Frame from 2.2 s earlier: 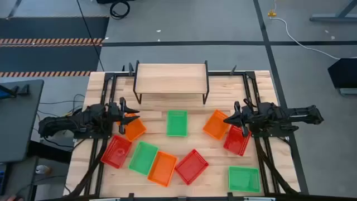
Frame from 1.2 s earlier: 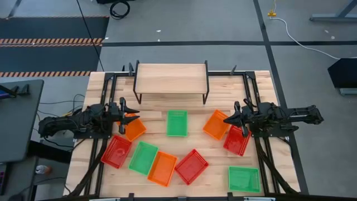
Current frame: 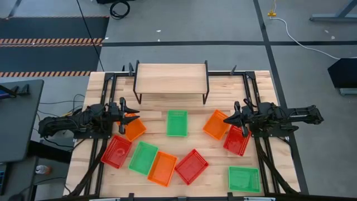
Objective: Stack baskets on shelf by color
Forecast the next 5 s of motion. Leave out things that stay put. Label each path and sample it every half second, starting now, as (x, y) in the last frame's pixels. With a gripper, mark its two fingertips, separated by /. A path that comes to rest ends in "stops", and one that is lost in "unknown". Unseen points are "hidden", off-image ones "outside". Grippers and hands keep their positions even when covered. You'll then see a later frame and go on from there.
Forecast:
orange plastic basket: (132, 127) (132, 127) (132, 127) (132, 127) (132, 127) (132, 127) (135, 124) (143, 107) (147, 92) (146, 83) (146, 75)
robot's left gripper: (140, 112)/(140, 116) (140, 112)/(140, 116) (139, 110)/(138, 114) (137, 108)/(137, 112) (139, 129)/(141, 135) (138, 131)/(142, 138) (140, 133)/(140, 135) (146, 121)/(146, 121) (148, 96)/(148, 97) (147, 85)/(147, 86) (149, 86)/(149, 88)

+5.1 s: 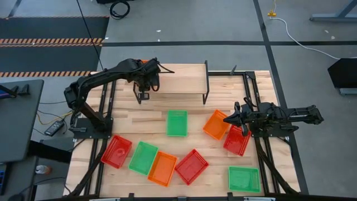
green plastic basket: (177, 123) (177, 123) (177, 123) (177, 123) (177, 123) (177, 123) (177, 123) (174, 118) (171, 103) (172, 84) (170, 75)
robot's left gripper: (148, 85)/(148, 88) (149, 80)/(149, 84) (160, 82)/(161, 86) (182, 100)/(182, 103) (173, 113)/(173, 116) (161, 126)/(162, 129) (158, 133)/(158, 136) stops
robot's right gripper: (223, 120)/(223, 120) (223, 120)/(223, 120) (223, 116)/(223, 115) (217, 115)/(217, 110) (197, 125)/(197, 120) (182, 136)/(182, 131) (179, 140)/(179, 135) (177, 134)/(177, 134) (173, 110)/(173, 110) (173, 89)/(173, 89) (170, 87)/(170, 87)

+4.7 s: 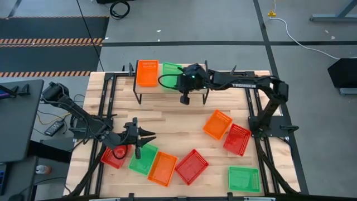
robot's right gripper: (173, 89)/(173, 89) (169, 87)/(169, 87) (170, 86)/(171, 83) (169, 87)/(170, 83) (172, 88)/(173, 84) (171, 85)/(172, 82) (171, 86)/(172, 83) (171, 86)/(171, 84) (173, 88)/(173, 86) (173, 87)/(173, 85) (172, 86)/(172, 82)

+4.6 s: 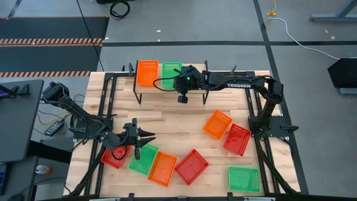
red plastic basket: (237, 140) (237, 140) (237, 140) (237, 140) (237, 140) (237, 140) (237, 140) (237, 140) (240, 131) (222, 109) (199, 84)
robot's left gripper: (155, 134)/(156, 138) (155, 134)/(156, 138) (155, 134)/(156, 138) (154, 150)/(153, 154) (142, 153)/(141, 158) (147, 144)/(146, 149) (153, 136)/(154, 141) (155, 134)/(156, 138) (155, 134)/(155, 139) (156, 134)/(157, 139) (157, 132)/(158, 137)
robot's right gripper: (173, 87)/(173, 85) (172, 85)/(172, 82) (170, 87)/(170, 84) (177, 112)/(177, 107) (200, 143)/(200, 138) (225, 153)/(227, 148) (233, 154)/(235, 150) (233, 156)/(235, 154) (238, 148)/(238, 148) (220, 126)/(220, 126) (202, 100)/(202, 100)

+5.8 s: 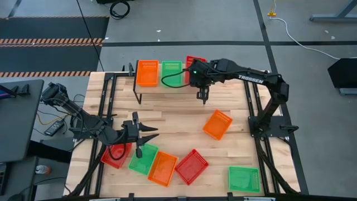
orange plastic basket: (218, 124) (218, 124) (218, 124) (218, 124) (218, 124) (218, 124) (218, 124) (217, 124) (215, 125) (204, 129) (194, 135)
robot's left gripper: (158, 129)/(159, 134) (158, 129)/(159, 134) (158, 130)/(159, 134) (158, 131)/(158, 135) (157, 132)/(157, 137) (153, 141)/(153, 146) (152, 143)/(152, 148) (152, 144)/(152, 149) (153, 143)/(152, 148) (153, 143)/(152, 148) (156, 140)/(156, 145)
robot's right gripper: (197, 85)/(197, 85) (197, 86)/(197, 86) (197, 87)/(197, 85) (199, 87)/(199, 84) (204, 108)/(205, 105) (209, 127)/(211, 123) (209, 138)/(212, 133) (210, 140)/(212, 135) (210, 141)/(211, 137) (206, 141)/(206, 141) (188, 143)/(188, 143)

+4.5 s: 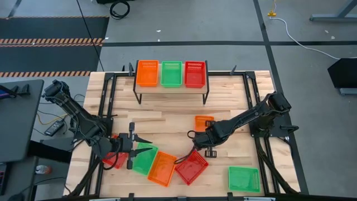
orange plastic basket: (204, 129) (194, 135) (183, 140) (176, 144) (176, 144) (172, 132) (161, 102) (150, 72) (147, 59) (151, 64) (150, 64)
robot's left gripper: (153, 143)/(152, 148) (156, 140)/(156, 145) (160, 140)/(159, 145) (164, 143)/(162, 149) (168, 143)/(166, 148) (167, 141)/(167, 142) (166, 124)/(166, 124) (151, 84)/(151, 84) (147, 70)/(148, 70) (153, 73)/(153, 73) (152, 73)/(152, 73)
robot's right gripper: (206, 141)/(206, 141) (188, 143)/(188, 143) (191, 152)/(191, 152) (191, 153)/(191, 153) (192, 157)/(192, 156) (191, 154)/(188, 149) (193, 146)/(191, 139) (196, 149)/(195, 142) stops

